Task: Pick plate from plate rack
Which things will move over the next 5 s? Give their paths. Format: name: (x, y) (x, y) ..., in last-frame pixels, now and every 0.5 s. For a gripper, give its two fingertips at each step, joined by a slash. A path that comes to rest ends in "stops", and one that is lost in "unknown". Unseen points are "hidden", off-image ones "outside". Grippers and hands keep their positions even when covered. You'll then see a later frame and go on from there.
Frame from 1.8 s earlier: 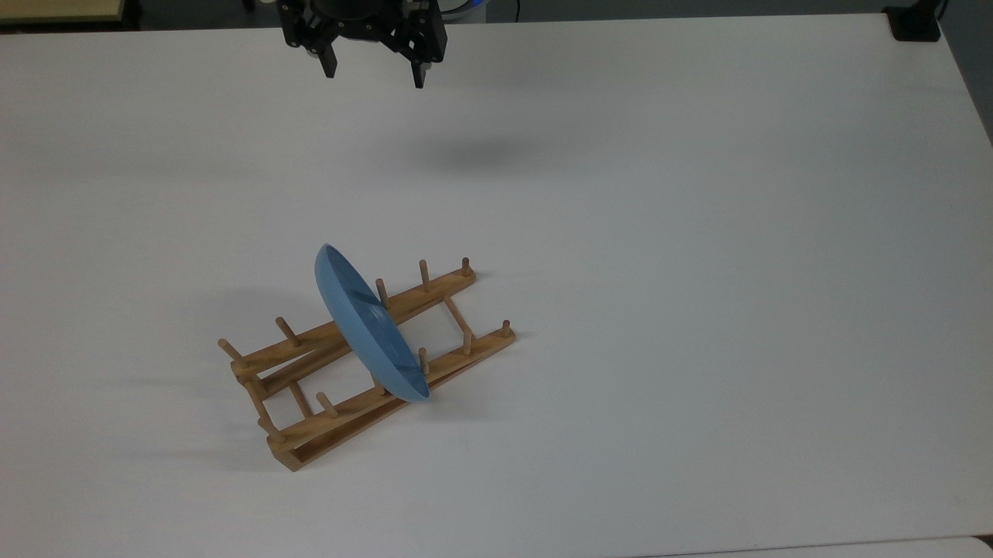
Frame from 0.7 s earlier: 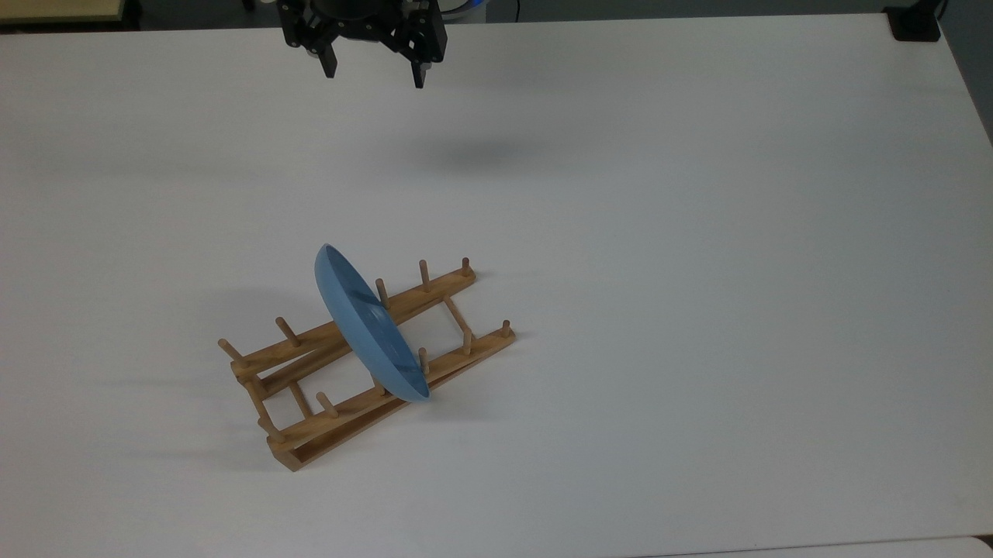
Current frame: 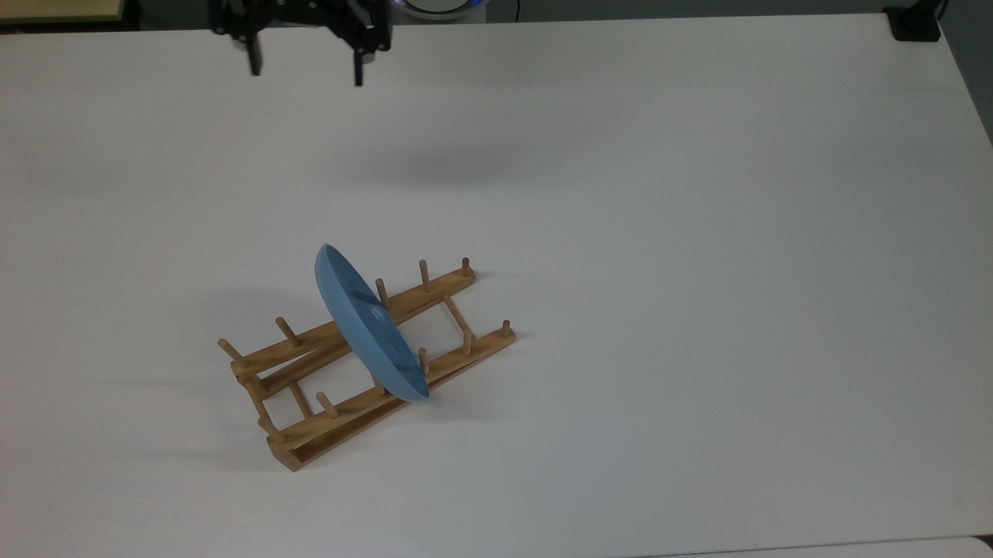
blue plate: (372, 322) (372, 322) (372, 322) (372, 322) (372, 323) (375, 324) (371, 312) (379, 302) (393, 298) (393, 298) (401, 280)
gripper: (259, 73)/(353, 82) (203, 162)/(301, 177) (230, 241)/(319, 251) (270, 255)/(356, 264) (291, 285)/(334, 289) (321, 290)/(327, 291) (313, 273)/(320, 274) (301, 237)/(308, 238) (301, 237)/(308, 238) (301, 237)/(308, 238) (312, 242)/(319, 243)

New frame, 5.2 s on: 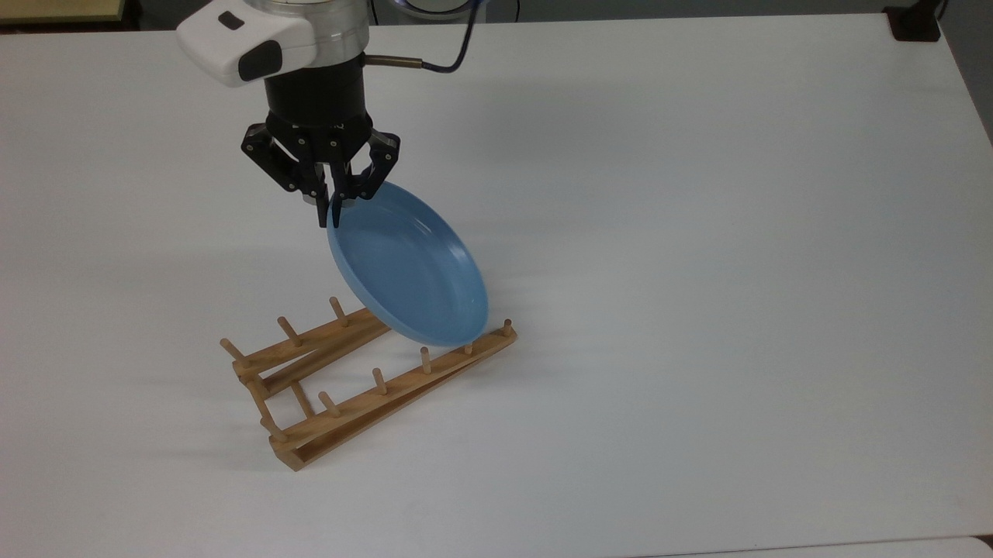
blue plate: (408, 262) (408, 262) (408, 262) (402, 210) (397, 140) (401, 111) (402, 124) (403, 175) stops
gripper: (314, 240)/(321, 241) (314, 240)/(321, 241) (321, 232)/(328, 232) (317, 184)/(323, 184) (315, 130)/(321, 129) (317, 105)/(323, 103) (332, 134)/(336, 133) (339, 183)/(343, 182) (321, 182)/(350, 175) (290, 178)/(352, 166) (306, 136)/(380, 133)

